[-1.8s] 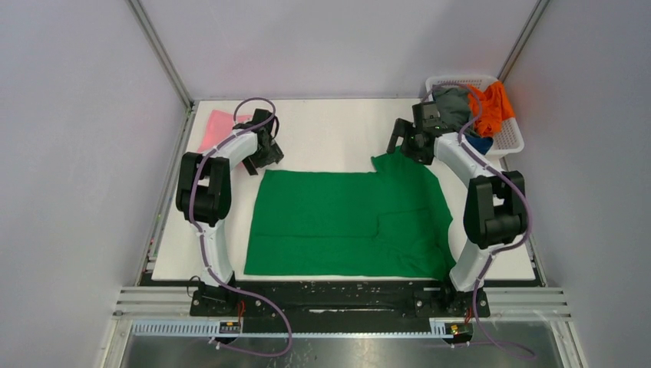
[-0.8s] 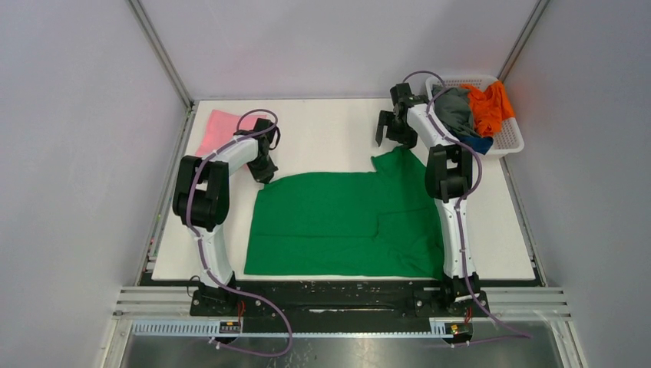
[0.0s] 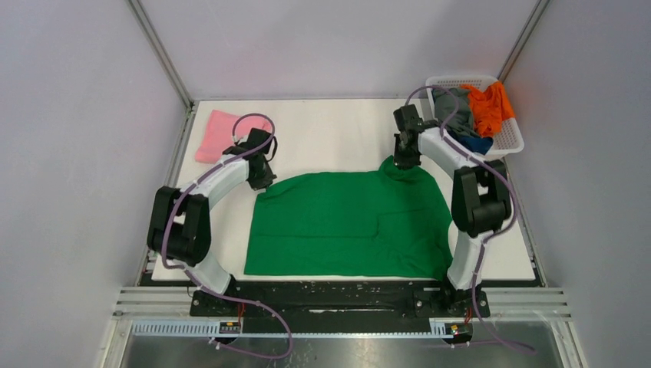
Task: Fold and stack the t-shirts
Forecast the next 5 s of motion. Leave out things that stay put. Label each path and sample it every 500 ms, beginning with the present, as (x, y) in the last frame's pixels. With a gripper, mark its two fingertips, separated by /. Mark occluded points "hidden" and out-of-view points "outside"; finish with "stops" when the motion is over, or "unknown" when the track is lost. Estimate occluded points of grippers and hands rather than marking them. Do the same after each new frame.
green t-shirt: (354, 222) (350, 234) (351, 239) stops
robot's left gripper: (265, 185)/(266, 185) (261, 201)/(261, 200) (258, 198)/(259, 198) (265, 213)/(271, 209) (267, 215)/(275, 211) (271, 206)/(278, 203) (276, 201)/(277, 201) (267, 206)/(268, 206) (256, 210)/(257, 210) (243, 237)/(254, 230) (258, 222)/(283, 206)
robot's right gripper: (401, 168)/(401, 168) (412, 213)/(412, 213) (419, 229)/(419, 229) (412, 206)/(412, 206) (417, 199)/(417, 199) (417, 199)/(417, 199) (416, 199)/(416, 199) (419, 198)/(419, 198) (425, 205)/(425, 205) (408, 243)/(435, 248) (392, 224)/(419, 232)

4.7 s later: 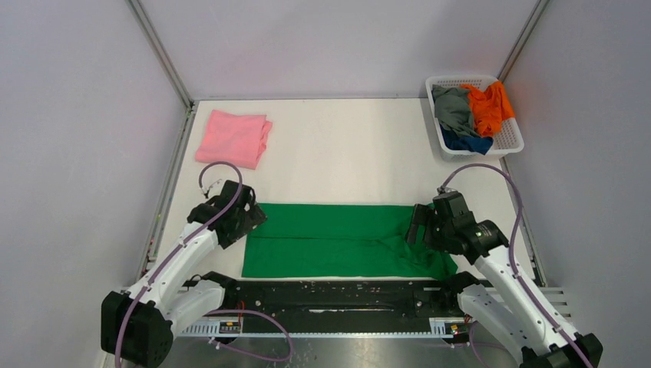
green t-shirt: (349, 241) (349, 242) (348, 243) (347, 244) (346, 230) (343, 205) (343, 200) stops
robot's left gripper: (235, 238)/(260, 221) (265, 225)/(290, 211) (264, 223)/(290, 210) (264, 223)/(289, 210) (267, 231)/(292, 218) (302, 240)/(326, 229) (325, 256)/(349, 253) (272, 243)/(299, 236) (267, 262)/(290, 254) (285, 257)/(296, 253) (286, 265)/(294, 262)
robot's right gripper: (406, 238)/(434, 245) (386, 233)/(412, 240) (381, 263)/(406, 267) (382, 268)/(407, 272) (380, 234)/(404, 248) (359, 152)/(381, 160) (359, 135)/(382, 140) (362, 192)/(389, 190) (358, 242)/(384, 237) (362, 248)/(389, 243) (358, 268)/(384, 258)

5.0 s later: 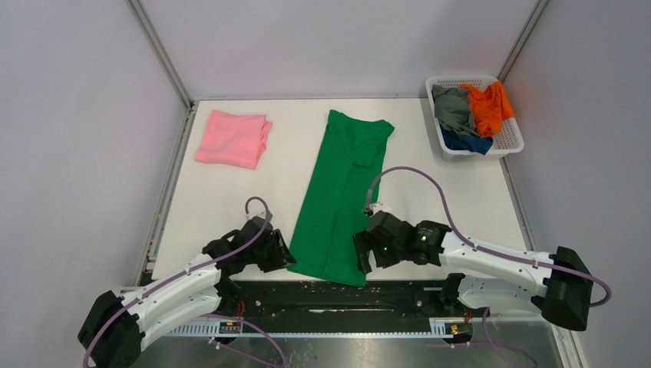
green t-shirt: (343, 198) (343, 198) (339, 203) (340, 197) (345, 184) (345, 177) (344, 174) (344, 174) (344, 174) (345, 174) (344, 200)
robot's left gripper: (286, 265)/(294, 262) (290, 266)/(291, 266) (290, 276)/(290, 276) (297, 269)/(297, 269) (313, 220)/(313, 220) (318, 186)/(319, 186) (312, 175)/(321, 171) (293, 170)/(316, 159) (289, 223)/(307, 215) (305, 220)/(310, 218) (303, 238)/(303, 238)
robot's right gripper: (359, 267)/(385, 257) (352, 288)/(366, 278) (359, 284)/(359, 284) (359, 273)/(359, 273) (372, 232)/(372, 232) (373, 199)/(373, 199) (364, 184)/(376, 185) (370, 180)/(394, 186) (363, 223)/(383, 225) (365, 222)/(374, 223) (365, 245)/(365, 245)

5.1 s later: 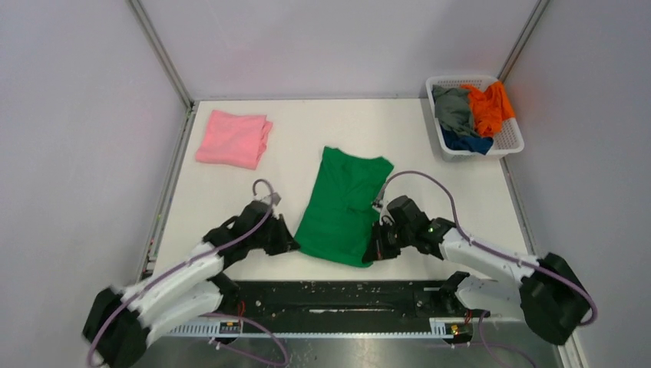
green t-shirt: (344, 207) (338, 220) (336, 213) (333, 206) (338, 202) (338, 202) (336, 205) (333, 212) (333, 212) (339, 212) (306, 184)
robot's left gripper: (298, 246)/(299, 246) (290, 233)/(290, 233) (295, 200)/(295, 200) (298, 178)/(299, 178) (315, 163)/(334, 154) (311, 174)/(333, 164) (299, 215)/(320, 204) (290, 221)/(314, 212) (287, 209)/(313, 201) (313, 206)/(318, 205) (285, 162)/(286, 162)
robot's right gripper: (363, 260)/(363, 260) (361, 266)/(361, 266) (364, 232)/(364, 232) (364, 207)/(364, 207) (376, 186)/(380, 206) (384, 188)/(399, 202) (351, 197)/(371, 207) (366, 185)/(390, 192) (398, 209)/(425, 216) (403, 213)/(432, 220) (409, 214)/(438, 220)

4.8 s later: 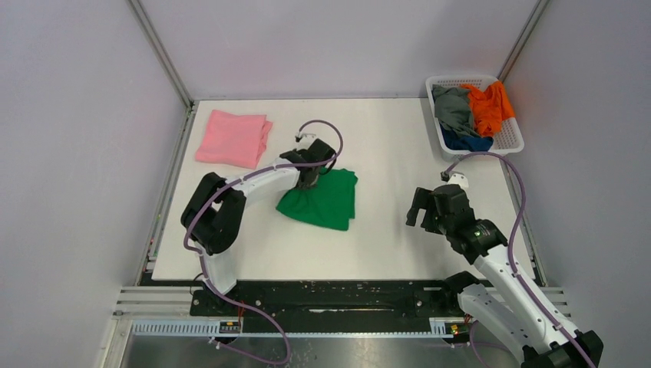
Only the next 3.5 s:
green t-shirt: (320, 198) (275, 154) (244, 130) (236, 124) (237, 129) (230, 132) (226, 134) (225, 134)
robot's left gripper: (297, 183)/(299, 183) (252, 137)/(254, 137) (237, 112)/(238, 113) (228, 101)/(230, 102) (232, 110)/(234, 111) (215, 117)/(217, 117) (206, 120)/(233, 122) (241, 116)/(268, 112)

